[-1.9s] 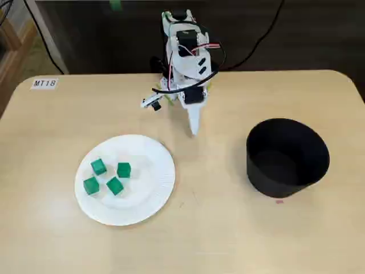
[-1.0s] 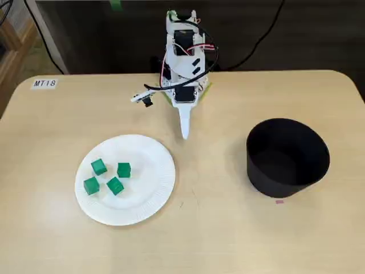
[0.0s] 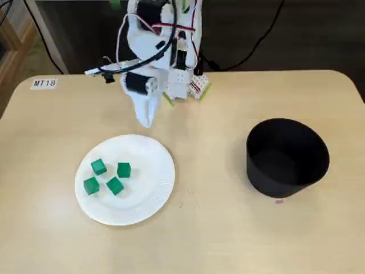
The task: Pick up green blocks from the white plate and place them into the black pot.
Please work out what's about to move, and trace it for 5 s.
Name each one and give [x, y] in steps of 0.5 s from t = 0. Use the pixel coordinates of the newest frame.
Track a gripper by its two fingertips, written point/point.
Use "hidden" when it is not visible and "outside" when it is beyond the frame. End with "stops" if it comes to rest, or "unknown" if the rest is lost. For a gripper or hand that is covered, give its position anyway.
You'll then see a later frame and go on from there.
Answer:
green block: [99, 167] [99, 167] [99, 167] [99, 167] [99, 167] [96, 167] [125, 160] [197, 168] [269, 175] [279, 176] [278, 175]
gripper: [151, 127]/[151, 128] [116, 127]/[116, 127] [111, 138]/[95, 147] [111, 147]/[90, 162] [109, 158]/[89, 172] [104, 164]/[97, 169] [127, 162]/[123, 168] [279, 132]/[286, 132] [282, 142]/[304, 143] [255, 146]/[255, 146] [162, 155]/[162, 155]

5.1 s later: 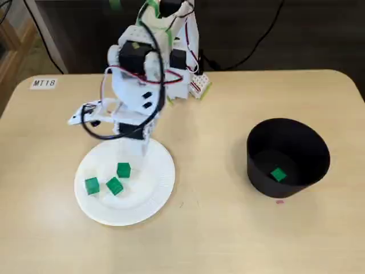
green block: [92, 186] [92, 186] [92, 186] [92, 186] [92, 186] [92, 183] [85, 182] [126, 164] [325, 120] [282, 132] [282, 134]
gripper: [145, 156]/[145, 156] [97, 150]/[97, 150] [101, 159]/[101, 159] [98, 165]/[100, 186] [92, 169]/[93, 191] [91, 176]/[92, 192] [92, 181]/[92, 189] [142, 167]/[137, 171] [322, 122]/[333, 123] [281, 131]/[289, 136] [281, 131]/[289, 136]

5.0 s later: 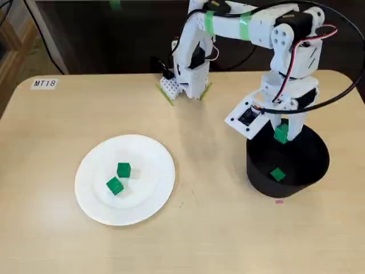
green block: [278, 175] [277, 182] stops
green block: [282, 134] [277, 160] [274, 163] stops
green block: [115, 186] [115, 186] [115, 186] [115, 186] [115, 186] [116, 186] [116, 186] [118, 184] [101, 207] [271, 125] [280, 146]
gripper: [281, 131]/[289, 136] [294, 138]/[320, 149] [195, 137]/[195, 137] [136, 171]/[135, 172] [125, 172]/[108, 189] [122, 181]/[103, 200] [121, 180]/[104, 197] [122, 183]/[116, 189] [104, 209]/[100, 217] [263, 132]/[272, 134] [288, 141]/[297, 141]

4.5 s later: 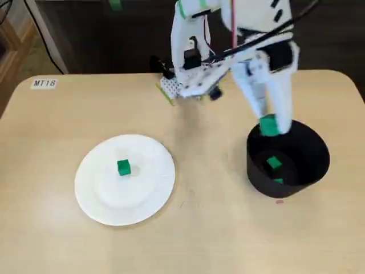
green block: [271, 125] [280, 146] [289, 166] stops
green block: [124, 167] [124, 167] [124, 167] [124, 167] [124, 167] [124, 167] [124, 167] [127, 167] [91, 190] [231, 129] [283, 107]
gripper: [263, 132]/[272, 134] [288, 141]/[297, 141] [273, 144]/[312, 148] [223, 152]/[223, 152] [143, 145]/[143, 145] [128, 151]/[114, 155] [134, 154]/[114, 160] [136, 160]/[126, 162] [102, 184]/[93, 188] [203, 150]/[209, 150] [302, 81]/[313, 78]

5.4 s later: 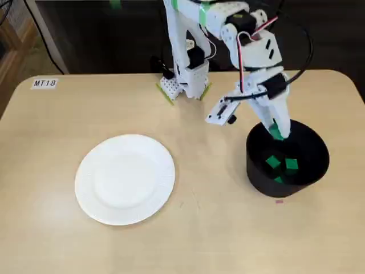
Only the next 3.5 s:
green block: [278, 131] [271, 155] [265, 176] stops
gripper: [278, 134]/[285, 136] [272, 152]/[280, 153] [265, 150]/[275, 152] [187, 117]/[187, 117] [189, 123]/[189, 123] [189, 135]/[189, 135] stops

